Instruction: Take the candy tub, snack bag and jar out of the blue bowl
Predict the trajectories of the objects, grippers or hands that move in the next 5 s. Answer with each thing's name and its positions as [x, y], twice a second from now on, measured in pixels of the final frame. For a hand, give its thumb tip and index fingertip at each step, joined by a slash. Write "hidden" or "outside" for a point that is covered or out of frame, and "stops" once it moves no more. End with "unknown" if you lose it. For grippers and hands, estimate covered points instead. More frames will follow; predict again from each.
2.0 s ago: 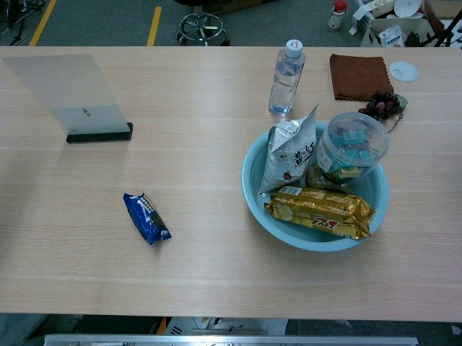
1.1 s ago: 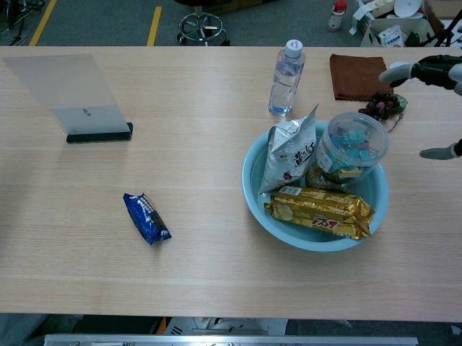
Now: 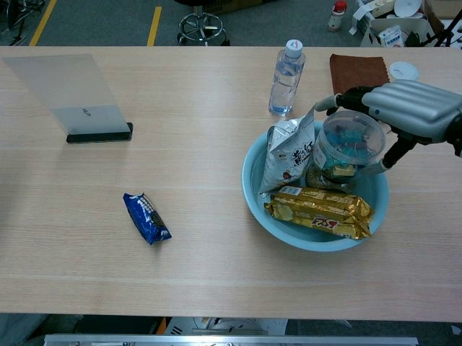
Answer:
clear plastic candy tub: [348, 146] [349, 142] [381, 116] [414, 110] [389, 120] [375, 129] [377, 139] [380, 142] stops
five-fingered robot hand: [359, 172]/[315, 108] [351, 169]/[317, 118] [381, 146]/[350, 91] [414, 137]/[388, 84] [390, 145]/[367, 97] [377, 153]/[349, 93] [379, 152]/[348, 94] [371, 143]/[339, 85] [343, 145]/[299, 82] [310, 157]/[256, 97] [306, 172]/[265, 134]

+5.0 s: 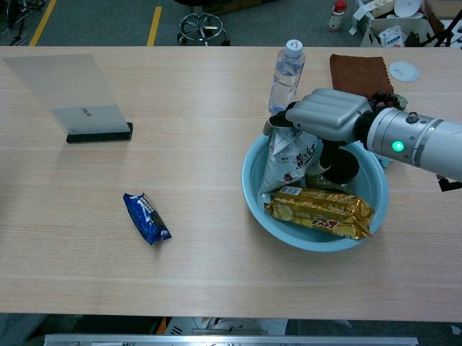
white peanut snack bag: [289, 154] [287, 156] [272, 104] [260, 74] [244, 82] [229, 91] stops
glass jar with black lid: [332, 174] [332, 174] [325, 173] [324, 172] [324, 172] [324, 172] [324, 172] [324, 172] [324, 172] [321, 171] [310, 163]
blue plastic bowl: [315, 186] [315, 186] [307, 184] stops
gold biscuit pack: [320, 212] [320, 212] [311, 210] stops
five-fingered robot hand: [306, 172]/[265, 134] [295, 157]/[276, 138] [284, 107]/[263, 78] [271, 76]/[254, 42] [254, 71]/[235, 35] [269, 92]/[230, 38] [316, 144]/[264, 87] [339, 177]/[289, 129] [341, 186]/[298, 149] [334, 184]/[302, 157] [324, 173]/[296, 148]

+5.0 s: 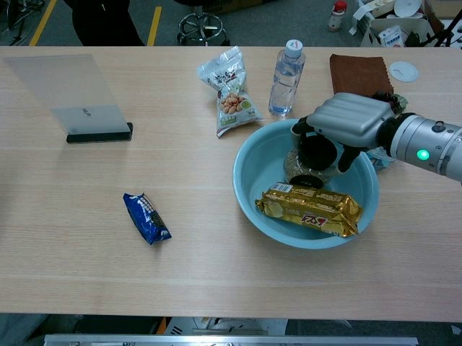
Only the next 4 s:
glass jar with black lid: [310, 163] [315, 105] [344, 85] [332, 104] [320, 118] [322, 127] stops
blue plastic bowl: [305, 184] [305, 184] [305, 184] [304, 187] [298, 200] stops
gold biscuit pack: [310, 209] [310, 209] [310, 209] [308, 212] [305, 224] stops
five-fingered robot hand: [324, 173]/[296, 148] [329, 114]/[304, 81] [353, 92]/[336, 63] [341, 112]/[323, 84] [328, 127]/[310, 100] [329, 131]/[305, 102] [338, 113]/[307, 73] [353, 95]/[323, 49] outside

